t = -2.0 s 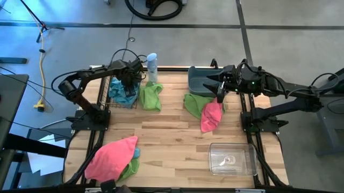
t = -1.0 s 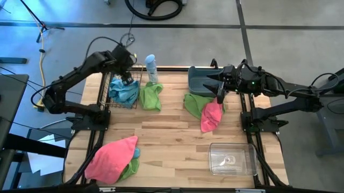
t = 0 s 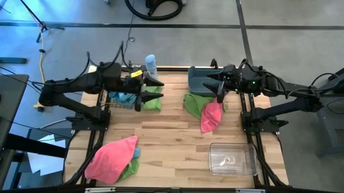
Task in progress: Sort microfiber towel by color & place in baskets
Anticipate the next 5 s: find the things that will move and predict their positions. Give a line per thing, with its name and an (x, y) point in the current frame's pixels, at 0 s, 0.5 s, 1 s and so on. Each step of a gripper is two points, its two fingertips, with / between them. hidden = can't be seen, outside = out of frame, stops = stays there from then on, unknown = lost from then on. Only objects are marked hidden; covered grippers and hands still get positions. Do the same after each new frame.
green microfiber towel: (150, 96) (150, 96) (150, 96) (150, 96) (150, 96) (150, 96) (150, 97) (151, 99) (162, 95) (172, 86) (169, 85)
robot's left gripper: (164, 85)/(164, 94) (171, 89)/(171, 98) (171, 87)/(171, 97) (173, 85)/(176, 92) (155, 94)/(158, 100) (150, 95)/(152, 101) (148, 99)/(149, 105) (150, 105)/(150, 106) (163, 94)/(163, 95) (166, 76)/(166, 76) (168, 79)/(168, 79)
robot's right gripper: (203, 84)/(206, 76) (202, 85)/(204, 76) (202, 85)/(204, 77) (202, 86)/(204, 78) (202, 86)/(204, 78) (202, 87)/(205, 79) (202, 87)/(205, 79) (202, 87)/(204, 79) (202, 87)/(204, 79) (197, 87)/(198, 79) (188, 94)/(190, 85)

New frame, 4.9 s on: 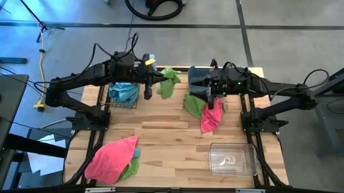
green microfiber towel: (168, 83) (174, 93) (176, 91) (176, 91) (179, 88) (181, 88) (181, 91) (182, 94) (182, 96) (186, 95) (192, 94)
robot's left gripper: (168, 78)/(168, 78) (167, 82)/(167, 82) (170, 83)/(170, 83) (168, 83)/(168, 83) (172, 80)/(172, 80) (174, 78)/(174, 78) (175, 80)/(175, 80) (174, 88)/(174, 90) (178, 88)/(178, 94) (184, 93)/(184, 98) (181, 88)/(181, 94)
robot's right gripper: (190, 93)/(191, 85) (184, 98)/(184, 89) (177, 101)/(177, 91) (178, 96)/(178, 86) (178, 99)/(177, 88) (178, 94)/(178, 94) (186, 98)/(186, 98) (186, 97)/(186, 97) (185, 96)/(185, 90) (182, 101)/(182, 90) (183, 94)/(183, 93)

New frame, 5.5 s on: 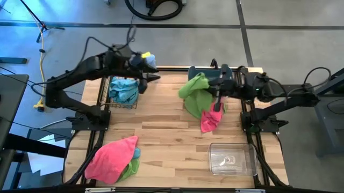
green microfiber towel: (197, 93) (208, 85) (214, 78) (213, 80) (210, 85) stops
robot's left gripper: (159, 72)/(160, 77) (156, 78)/(156, 82) (156, 76)/(156, 80) (157, 81)/(157, 84) (157, 82)/(157, 85) (157, 82)/(157, 85) (157, 82)/(157, 85) (157, 80)/(157, 84) (156, 78)/(157, 81) stops
robot's right gripper: (198, 84)/(198, 84) (212, 85)/(212, 85) (214, 61)/(214, 61) (211, 73)/(211, 73) (207, 82)/(207, 82) (205, 82)/(209, 83) (207, 77)/(215, 77) (208, 82)/(214, 80) (219, 105)/(225, 100) (214, 112)/(221, 110) (214, 114)/(219, 112)

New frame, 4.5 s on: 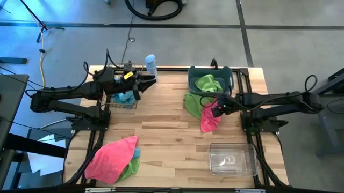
pink microfiber towel: (211, 116) (211, 116) (209, 111) (199, 95) (192, 112) (214, 143) (233, 152) (245, 158) (252, 168) (248, 166) (243, 163)
robot's right gripper: (214, 112)/(221, 110) (214, 114)/(219, 112) (216, 107)/(216, 107) (209, 87)/(209, 87) (203, 106)/(203, 106) (225, 136)/(225, 136) (247, 146)/(247, 146) (255, 159)/(255, 159) (265, 178)/(265, 178) (262, 178)/(262, 178) (247, 157)/(247, 157)

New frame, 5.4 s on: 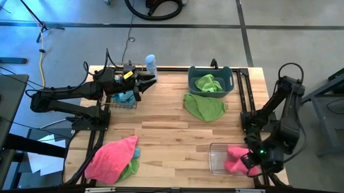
robot's left gripper: (156, 77)/(157, 81) (156, 77)/(157, 80) (156, 77)/(157, 80) (156, 77)/(157, 80) (156, 77)/(157, 80) (155, 80)/(156, 84) (149, 78)/(148, 83) (147, 82)/(146, 87) (142, 114)/(144, 119) (117, 143)/(119, 152) (110, 147)/(113, 156)
robot's right gripper: (248, 162)/(248, 162) (239, 157)/(239, 157) (233, 151)/(233, 151) (231, 153)/(235, 152) (239, 156)/(246, 151) (216, 126)/(223, 123) (197, 102)/(202, 98) (193, 98)/(198, 93) (194, 99)/(198, 94) (195, 100)/(199, 95) (197, 101)/(201, 95)

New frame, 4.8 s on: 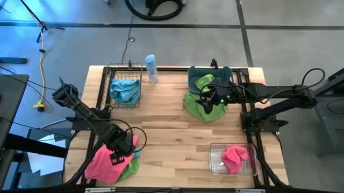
pink microfiber towel: (111, 160) (111, 161) (111, 161) (115, 158) (139, 129) (123, 159) (133, 148) (138, 143) (144, 142) stops
blue microfiber towel: (124, 153) (124, 153) (124, 153) (125, 153) (152, 138) (132, 159) (130, 153) (128, 152) stops
robot's left gripper: (112, 146)/(115, 156) (108, 148)/(112, 157) (110, 151)/(113, 156) (113, 155)/(113, 155) (128, 130)/(128, 130) (121, 149)/(121, 149) (132, 139)/(132, 139) (136, 132)/(136, 136) (134, 135)/(135, 143) (130, 143)/(132, 150) (129, 141)/(131, 145)

